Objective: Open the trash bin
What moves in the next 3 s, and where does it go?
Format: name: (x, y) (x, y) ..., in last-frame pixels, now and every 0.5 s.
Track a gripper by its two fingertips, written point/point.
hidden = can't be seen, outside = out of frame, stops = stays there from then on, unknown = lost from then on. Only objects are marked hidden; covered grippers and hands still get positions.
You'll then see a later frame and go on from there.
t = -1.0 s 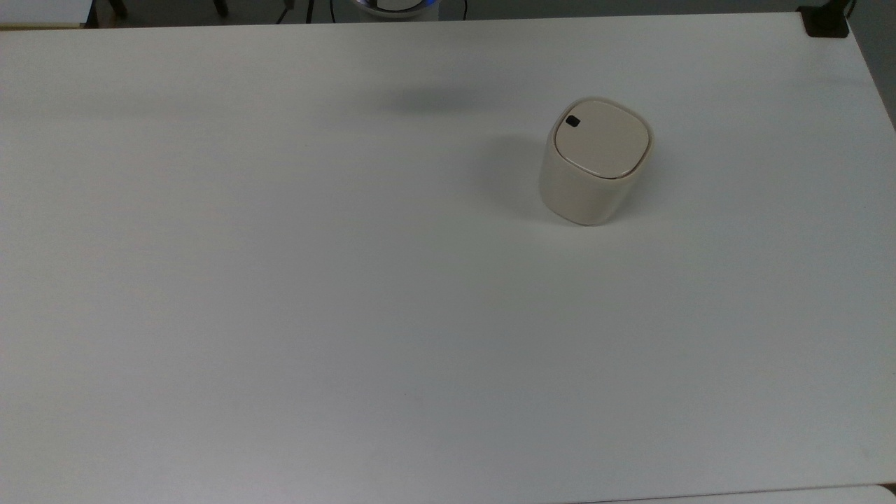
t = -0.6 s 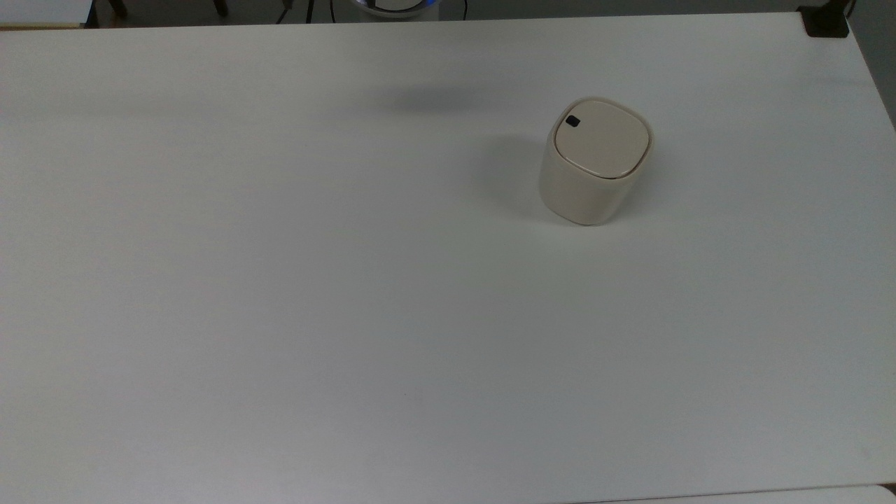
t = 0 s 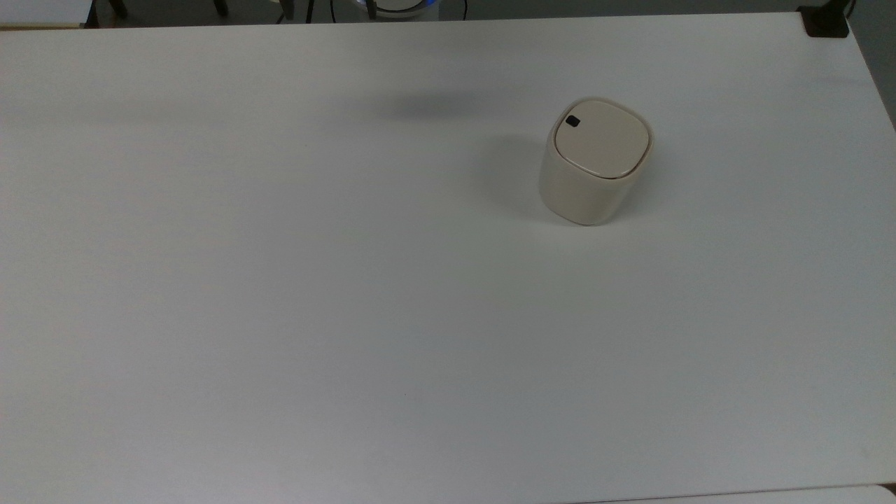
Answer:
gripper: (296, 13)/(371, 14) (417, 56)/(437, 48) (535, 102)/(535, 101) (571, 127)/(571, 126) (578, 130)/(579, 129) (547, 104)/(549, 103) (380, 56)/(436, 54)

